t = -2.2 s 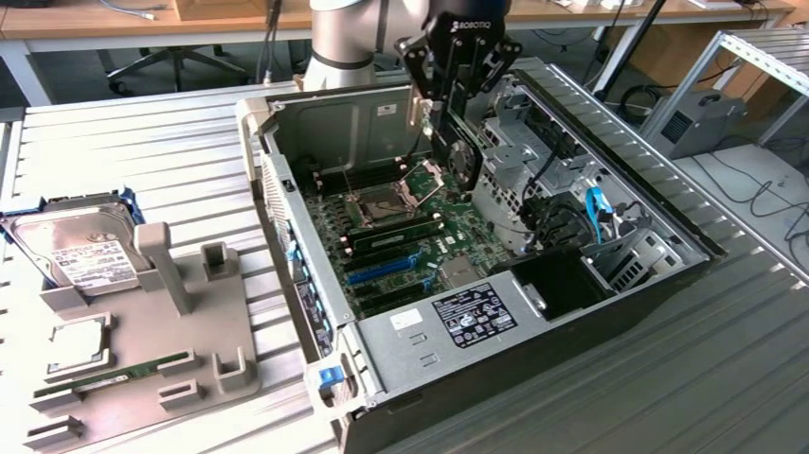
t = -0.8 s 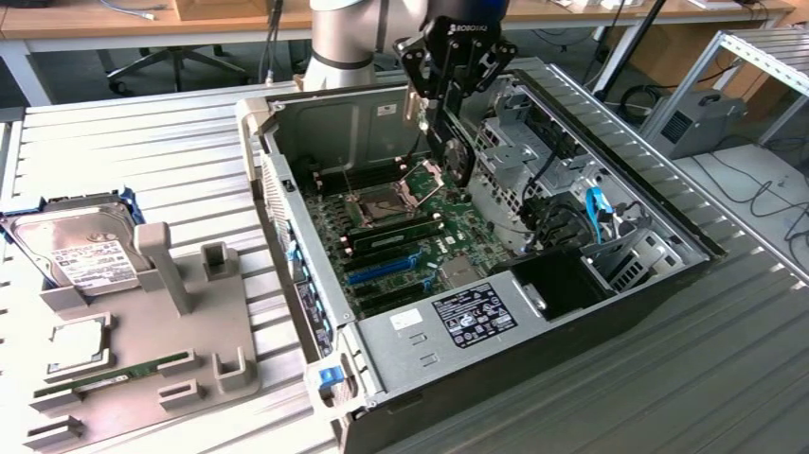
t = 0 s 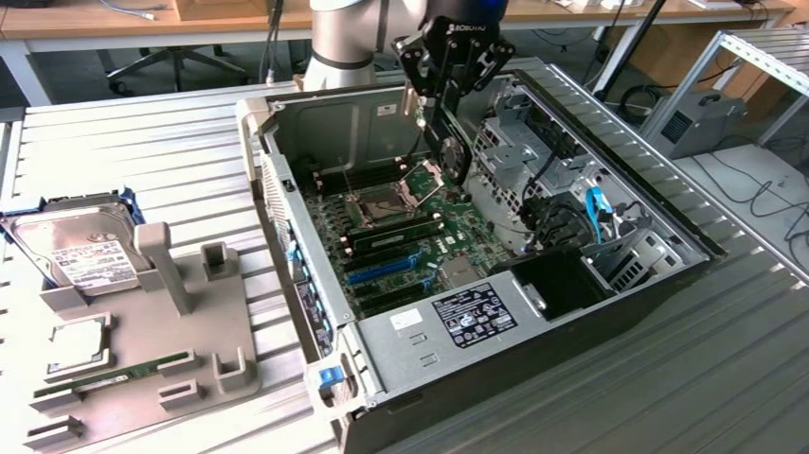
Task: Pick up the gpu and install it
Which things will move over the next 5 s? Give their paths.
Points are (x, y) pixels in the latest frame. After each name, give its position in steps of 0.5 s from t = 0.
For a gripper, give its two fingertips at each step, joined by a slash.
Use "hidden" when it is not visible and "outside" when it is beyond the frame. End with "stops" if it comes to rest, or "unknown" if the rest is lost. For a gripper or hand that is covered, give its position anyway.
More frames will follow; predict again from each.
graphics card with black fan: (441, 135) (440, 137) (440, 139) (439, 142) (438, 144) (437, 147) stops
gripper: (446, 118)/(433, 120) (446, 119)/(433, 121) (445, 121)/(433, 122) (445, 123)/(432, 125) (443, 130)/(430, 132) (439, 143)/(427, 144) stops

